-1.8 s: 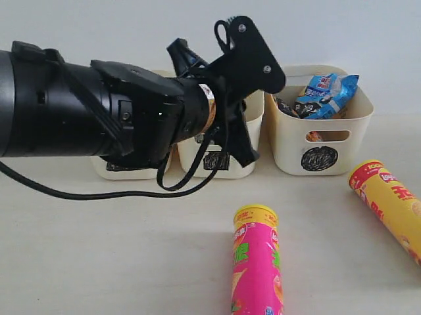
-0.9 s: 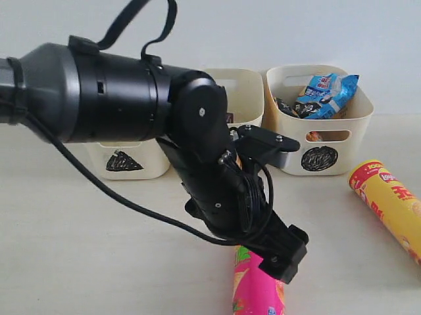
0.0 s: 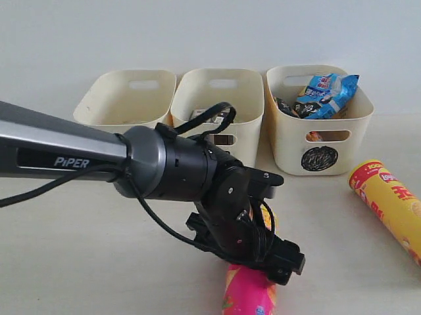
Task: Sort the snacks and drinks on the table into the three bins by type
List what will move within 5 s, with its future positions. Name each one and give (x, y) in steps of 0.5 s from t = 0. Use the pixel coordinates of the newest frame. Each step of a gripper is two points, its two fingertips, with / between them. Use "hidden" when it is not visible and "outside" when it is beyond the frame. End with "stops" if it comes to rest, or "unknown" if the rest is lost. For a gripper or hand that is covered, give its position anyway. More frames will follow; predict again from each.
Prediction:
pink chip can: (253, 269) (216, 244) (70, 70) (97, 70) (120, 74) (128, 94) (135, 114) (140, 127) (140, 127) (140, 127) hidden
robot's left gripper: (229, 254)/(285, 278) (227, 228)/(263, 255) (81, 54)/(119, 62) (113, 38)/(144, 43) (120, 64)/(148, 69) (118, 69)/(149, 74) (116, 58)/(145, 64) (94, 62)/(96, 63) (209, 112)/(212, 113) (353, 177)/(357, 179) (401, 162)/(405, 162)

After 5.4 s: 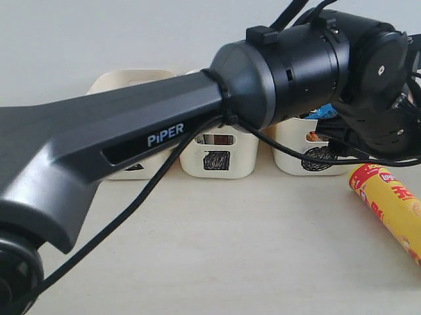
robot's left gripper: (375, 156)/outside (361, 144)/outside (370, 168)/outside (368, 181)/outside (358, 205)/outside (345, 217)/(416, 224) (365, 204)/outside (364, 193)/outside (349, 195)/(413, 201) (354, 205)/(417, 218) (338, 209)/(391, 231)

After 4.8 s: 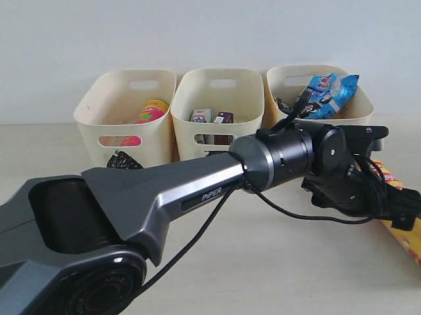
yellow chip can: (401, 215) (401, 215) (401, 215) (401, 215) (401, 215) (401, 215) (402, 215) (344, 184) (197, 107) (158, 72) (128, 49)
robot's left gripper: (353, 208)/(415, 223) (315, 198)/(324, 205) (193, 202)/(195, 205) (74, 182)/(76, 185) (39, 191)/(41, 194) (39, 193)/(41, 196) outside outside outside outside outside
robot's right gripper: outside outside outside outside outside (391, 202)/outside (384, 221)/(419, 206) (393, 214)/(418, 193) (180, 112)/(213, 101) (118, 57)/(154, 62) (110, 45)/(143, 47)

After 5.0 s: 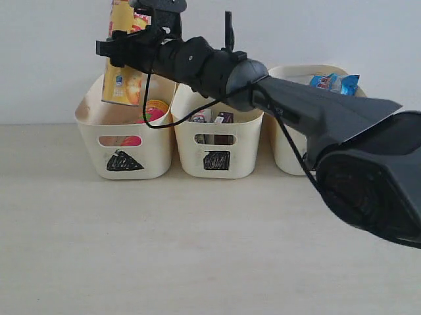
yellow chip can: (128, 49) (133, 73) (117, 123) stops
robot's left gripper: outside outside outside outside outside outside (8, 122)/(12, 124) (7, 121)/(10, 123) outside outside outside
robot's right gripper: (110, 45)/(143, 47) (115, 68)/(149, 71) (95, 62)/(134, 61) (164, 111)/(164, 111) (226, 146)/(226, 146) outside outside outside stops

